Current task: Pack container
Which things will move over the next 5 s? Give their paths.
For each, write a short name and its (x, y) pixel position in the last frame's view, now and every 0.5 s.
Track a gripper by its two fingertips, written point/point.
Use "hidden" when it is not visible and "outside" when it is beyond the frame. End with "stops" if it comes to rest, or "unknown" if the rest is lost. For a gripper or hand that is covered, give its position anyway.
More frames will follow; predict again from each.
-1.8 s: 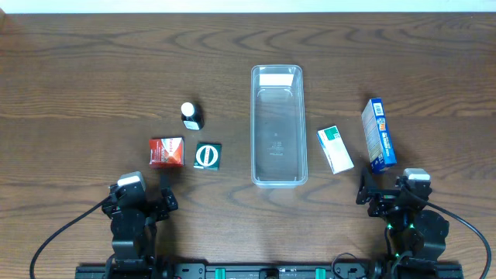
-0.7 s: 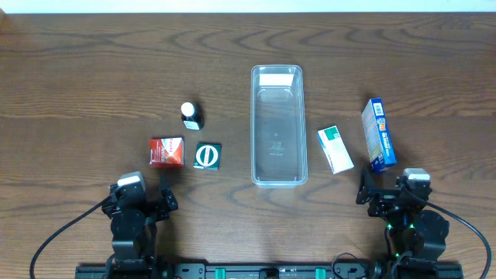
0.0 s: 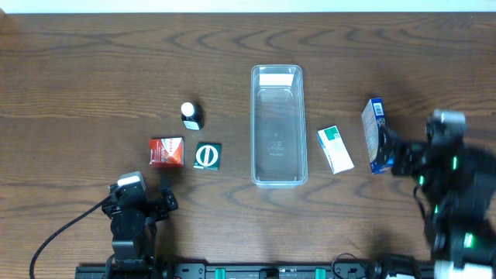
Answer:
blue and white box: (379, 135) (379, 135) (379, 135) (379, 137) (347, 107) (312, 92) (289, 103) (267, 113) (277, 119) stops
robot's right gripper: (382, 126)/(426, 131) (368, 109)/(406, 113) (372, 126)/(389, 127) (380, 129)/(382, 130) (359, 87)/(359, 87) (290, 85)/(290, 85) (272, 105)/(272, 105) (266, 100)/(278, 105) (303, 79)/(305, 80) (318, 105)/(326, 106) (331, 118)/(370, 118)

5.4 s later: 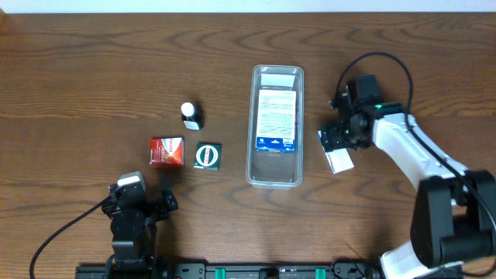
white and green box: (335, 150) (340, 149) hidden hidden hidden hidden hidden hidden hidden (291, 112) (291, 112)
robot's left gripper: (122, 186)/(160, 174) (122, 186)/(160, 174) (122, 186)/(160, 174) (122, 186)/(160, 174) (122, 186)/(160, 174) (122, 186)/(160, 174) (122, 186)/(160, 174) (122, 186)/(160, 174) (122, 186)/(160, 174) (122, 186)/(160, 174) (118, 175)/(157, 164)
robot's right gripper: (323, 141)/(350, 138) (331, 145)/(344, 144) (323, 108)/(337, 109) (274, 99)/(287, 101) (271, 100)/(285, 100) (260, 119)/(261, 119) (267, 119)/(270, 120) (274, 113)/(278, 113) (276, 94)/(284, 94) (359, 86)/(399, 101) (393, 106)/(433, 129)

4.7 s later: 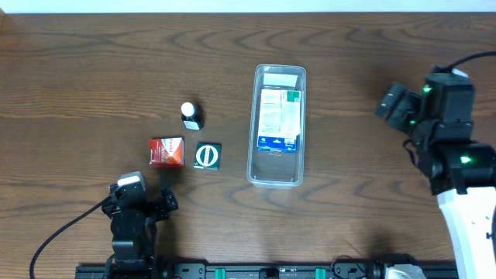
robot's left gripper: (121, 185)/(159, 173) (122, 169)/(162, 160) (120, 136)/(162, 125) (156, 87)/(191, 79) (175, 109)/(207, 103) (171, 109)/(198, 105) (175, 109)/(195, 106) (178, 108)/(194, 106) (182, 111)/(191, 109) (187, 98)/(198, 98) (253, 126)/(264, 128)
robot's right gripper: (391, 93)/(431, 115) (392, 108)/(432, 131) stops

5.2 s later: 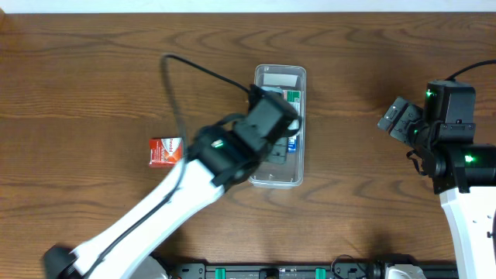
red box: (167, 152) (167, 152) (167, 152) (167, 152) (167, 152) (167, 152) (167, 152) (167, 154) (170, 148) (195, 146) (239, 153)
robot's left gripper: (264, 134)/(275, 135) (274, 141)/(283, 140) (282, 145)/(300, 144) (274, 147)/(303, 147) (172, 122)/(215, 120) (141, 146)/(178, 140) (150, 154)/(185, 149) (155, 154)/(181, 150) (152, 156)/(178, 152) (212, 130)/(240, 131) (253, 148)/(279, 148)

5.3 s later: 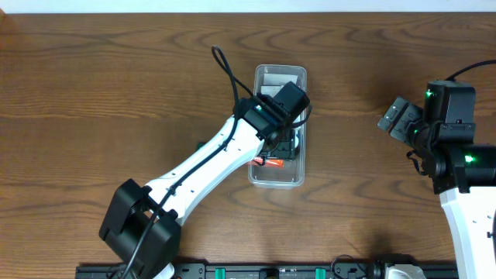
red box: (268, 157) (268, 159) (268, 162) (267, 165) (266, 168) (268, 168) (269, 168) (271, 172) hidden hidden (275, 174)
robot's left gripper: (251, 150)/(282, 149) (253, 151)/(281, 150) (256, 162)/(289, 162) (255, 160)/(290, 159) (255, 157)/(285, 157) (275, 146)/(276, 146) (268, 146)/(269, 146) (277, 160)/(277, 160) (279, 178)/(280, 178) (269, 153)/(271, 153) (265, 160)/(266, 161)

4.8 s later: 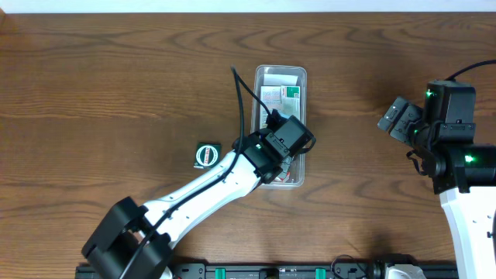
blue and white box: (279, 116) (278, 118) (277, 120) (277, 120) (277, 120) (277, 120) (277, 121) (278, 122) (280, 125) stops
white and green box: (290, 108) (290, 109) (289, 111) (289, 111) (289, 111) (289, 111) (289, 112) (289, 112) (291, 116) (293, 120) (291, 121)
red box: (276, 174) (274, 174) (282, 174) (281, 174) (280, 174) (277, 177) (277, 179) (279, 180) (281, 184) (281, 187) (275, 184)
clear plastic container: (278, 127) (277, 128) (277, 131) (277, 131) (277, 131) (277, 132) (278, 132) (279, 133) (282, 136) (282, 140) (277, 141)
robot's left gripper: (267, 153)/(268, 153) (256, 175)/(257, 175) (268, 165)/(269, 165) (272, 153)/(275, 154) (266, 160)/(268, 161) (263, 173)/(265, 173) (263, 181)/(268, 182) (268, 180)/(275, 182) (273, 192)/(286, 194) (273, 181)/(286, 183) (253, 157)/(266, 157)

